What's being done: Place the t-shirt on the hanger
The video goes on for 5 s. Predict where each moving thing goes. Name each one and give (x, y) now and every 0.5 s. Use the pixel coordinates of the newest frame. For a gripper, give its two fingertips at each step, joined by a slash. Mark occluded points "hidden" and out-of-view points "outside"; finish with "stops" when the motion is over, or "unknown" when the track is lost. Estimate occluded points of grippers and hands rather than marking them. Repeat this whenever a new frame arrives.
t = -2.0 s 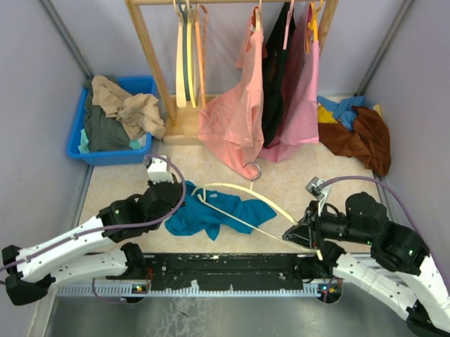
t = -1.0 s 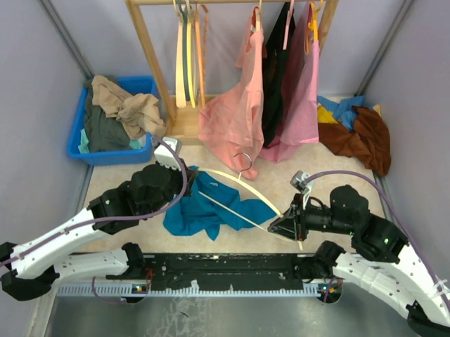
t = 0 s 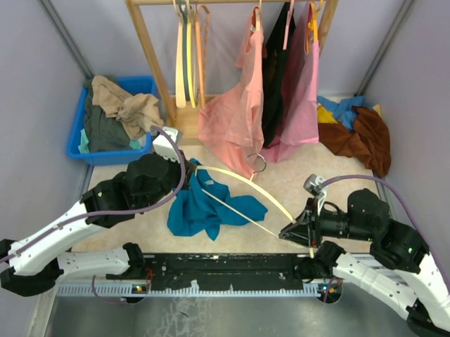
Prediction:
teal t-shirt: (210, 204) (208, 205) (207, 203) (207, 198) (206, 195) (205, 188) (201, 178) (205, 174) (210, 169) (213, 167) (216, 168)
cream hanger with metal hook: (246, 198) (246, 205) (242, 203) (235, 194) (230, 190) (229, 185) (232, 177) (239, 175) (245, 173) (250, 174) (256, 180)
robot's left gripper: (195, 164)/(195, 164) (193, 168)/(193, 168) (193, 163)/(193, 163) (206, 156)/(206, 156) (218, 161)/(218, 161) (233, 169)/(233, 169) (243, 173)/(244, 176) (239, 163)/(245, 176) (218, 146)/(227, 164) (157, 144)/(174, 151) (155, 150)/(174, 160)
robot's right gripper: (279, 232)/(279, 231) (279, 239)/(280, 238) (273, 239)/(273, 238) (265, 229)/(266, 228) (259, 228)/(260, 226) (257, 226)/(257, 225) (257, 227)/(257, 225) (261, 225)/(261, 224) (265, 225)/(265, 223) (271, 226)/(272, 224) (285, 235)/(285, 233)

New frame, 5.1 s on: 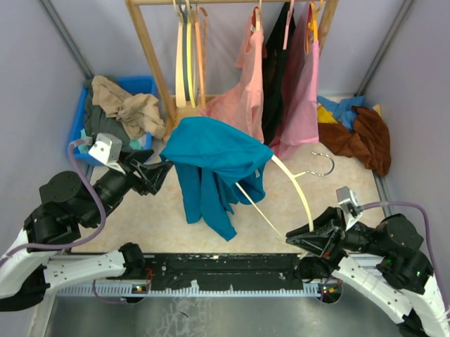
teal t-shirt: (217, 168) (214, 175) (206, 171) (213, 171) (218, 161) (219, 166) (220, 171) (218, 171) (217, 167) stops
cream hanger with metal hook: (257, 180) (254, 184) (253, 185) (251, 183) (250, 171) (250, 171) (245, 165) (238, 159) (235, 149) stops
robot's left gripper: (155, 150)/(174, 160) (166, 149)/(166, 149) (155, 111)/(155, 111) (175, 95)/(175, 95) (166, 92)/(166, 92) (165, 92)/(175, 94) (137, 99)/(168, 103) (171, 116)/(197, 125) (201, 137)/(224, 149) (213, 135)/(230, 142) (222, 136)/(222, 136)
robot's right gripper: (286, 236)/(286, 234) (285, 238)/(285, 236) (284, 239)/(285, 238) (278, 234)/(278, 232) (276, 222)/(276, 220) (273, 226)/(274, 224) (270, 220)/(270, 218) (261, 211)/(261, 210) (254, 202)/(255, 201) stops

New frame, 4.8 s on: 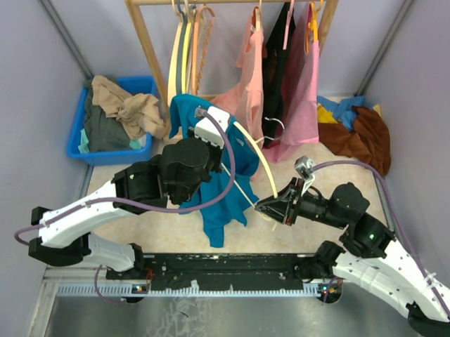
teal t-shirt: (214, 166) (214, 166) (214, 166) (214, 163) (214, 160) (215, 161) (214, 164) (205, 175) (198, 176) (197, 178) (198, 181)
cream hanger with metal hook: (235, 150) (236, 150) (236, 151) (236, 150) (236, 148) (236, 150) (235, 156) (220, 164) (212, 165) (210, 167) (209, 171)
robot's left gripper: (220, 136)/(225, 138) (219, 133)/(234, 140) (218, 130)/(227, 133) (225, 131)/(225, 131) (252, 144)/(252, 144) (258, 161)/(261, 163) (237, 156)/(250, 167) (230, 146)/(249, 161) (207, 142)/(228, 154) (207, 137)/(228, 150) (213, 136)/(232, 148)
robot's right gripper: (255, 204)/(256, 203) (256, 205)/(256, 203) (256, 206)/(257, 204) (257, 206)/(258, 205) (255, 204)/(255, 202) (253, 202)/(254, 200) (255, 210)/(255, 208) (245, 211)/(245, 209) (239, 210)/(239, 209) stops

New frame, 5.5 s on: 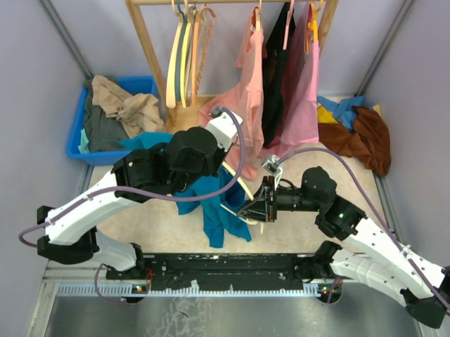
cream hanger with metal hook: (209, 173) (209, 171) (205, 168) (198, 168) (199, 172) (202, 177) (202, 179) (201, 179) (200, 176) (197, 170) (194, 166)
robot's left gripper: (224, 147)/(224, 147) (221, 143)/(221, 143) (213, 136)/(213, 136) (207, 136)/(207, 136) (207, 139)/(207, 139) (217, 147)/(217, 147) (217, 149)/(217, 149) (219, 149)/(219, 149) (211, 147)/(211, 147) (207, 137)/(207, 137) (200, 133)/(200, 133)
robot's right gripper: (237, 212)/(237, 211) (236, 208)/(237, 205) (245, 198)/(252, 187) (253, 186)/(264, 182) (270, 184)/(282, 175) (253, 182)/(268, 178) (240, 197)/(253, 192) (235, 194)/(240, 192) (243, 192)/(243, 192) (250, 197)/(250, 197) (255, 200)/(255, 200)

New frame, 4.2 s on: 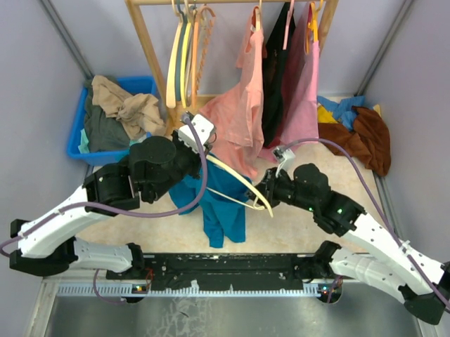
teal t-shirt: (197, 187) (195, 181) (194, 179) (193, 179) (199, 172) (213, 159) (222, 161) (225, 185) (226, 200) (224, 203) (223, 206)
cream hanger with metal hook: (199, 173) (196, 168) (192, 166) (188, 166) (190, 154) (199, 127) (204, 128) (205, 163) (204, 185) (198, 189) (192, 192)
robot's left gripper: (210, 144)/(210, 144) (202, 133)/(202, 133) (198, 133)/(198, 133) (189, 133)/(189, 133) (188, 124)/(188, 124) (198, 92)/(198, 92) (214, 88)/(214, 88) (220, 141)/(220, 141) (216, 159)/(216, 159) (202, 164)/(202, 164) (197, 167)/(197, 167)
robot's right gripper: (245, 193)/(245, 193) (252, 198)/(252, 198) (256, 199)/(256, 199) (258, 193)/(258, 193) (259, 179)/(259, 179) (263, 143)/(263, 143) (256, 137)/(256, 137) (257, 181)/(257, 181) (235, 177)/(235, 177) (220, 175)/(231, 167) (237, 173)/(247, 164)

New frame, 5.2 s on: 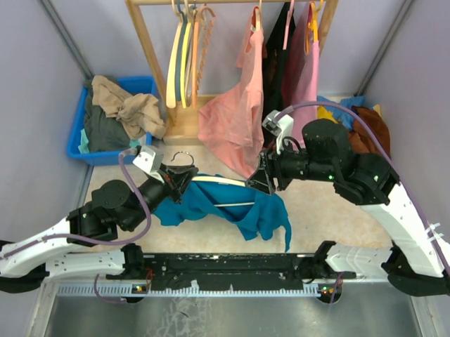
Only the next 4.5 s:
teal t-shirt: (221, 206) (221, 206) (221, 206) (221, 207) (225, 207) (228, 206) (228, 206) (228, 208) (230, 209) (231, 211)
cream hanger with metal hook: (190, 193) (190, 193) (191, 193) (192, 194) (196, 194) (198, 194) (198, 194) (199, 195) stops
robot's left gripper: (197, 167)/(197, 167) (195, 167)/(195, 167) (196, 167)/(196, 167) (200, 167)/(200, 167) (202, 168)/(202, 168) (208, 169)/(208, 169) (209, 168)/(209, 168) (210, 169)/(210, 169) (213, 169)/(213, 169) (213, 167)/(219, 171)
robot's right gripper: (246, 182)/(254, 174) (257, 192)/(262, 187) (258, 193)/(260, 191) (252, 188)/(256, 184) (254, 185)/(254, 185) (243, 180)/(243, 180) (236, 183)/(236, 182) (236, 191)/(238, 188) (236, 192)/(237, 190) (239, 196)/(240, 194)

